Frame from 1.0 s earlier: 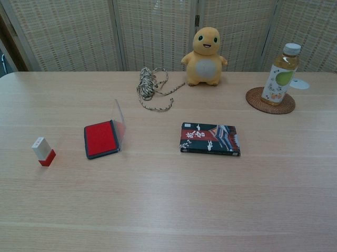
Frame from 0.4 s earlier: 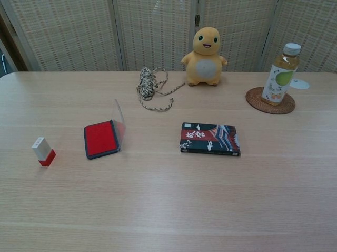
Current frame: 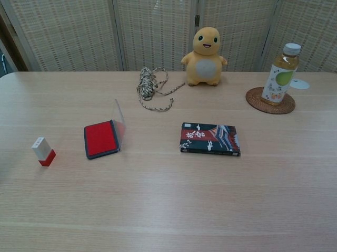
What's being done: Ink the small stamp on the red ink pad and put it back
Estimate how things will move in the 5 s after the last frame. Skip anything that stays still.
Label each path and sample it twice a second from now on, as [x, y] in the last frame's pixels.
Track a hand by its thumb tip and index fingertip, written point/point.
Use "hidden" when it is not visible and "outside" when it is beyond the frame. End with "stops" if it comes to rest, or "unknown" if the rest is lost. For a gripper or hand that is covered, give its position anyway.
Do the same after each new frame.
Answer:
small white and red stamp: [44, 152] [44, 152] [44, 152] [44, 152] [44, 152] [44, 152] [44, 152] [44, 152] [42, 153] [44, 146] [60, 135]
robot hand: outside [0, 146]/[9, 113] [5, 147]/[32, 117] [17, 150]/[38, 124] [28, 154]/[45, 130] [32, 156]/[47, 135] [35, 156]/[48, 138] [38, 155]/[49, 141] [38, 155]/[47, 143] [40, 148]/[48, 136] [57, 136]/[65, 125]

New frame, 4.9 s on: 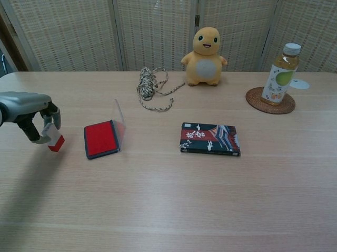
small white and red stamp: [53, 137] [79, 128] [91, 130] [94, 133] [93, 133] [72, 131] [50, 136] [47, 144] [49, 144] [52, 142] [52, 142]
robot hand: [50, 139]/[58, 128] [77, 129]/[85, 119] [89, 131]/[96, 122] [93, 135]/[100, 126] [91, 135]/[99, 126] [70, 132]/[77, 122] [47, 139]/[55, 128] [43, 146]/[51, 134] [43, 149]/[57, 130] [39, 146]/[56, 111] [22, 132]/[40, 92]

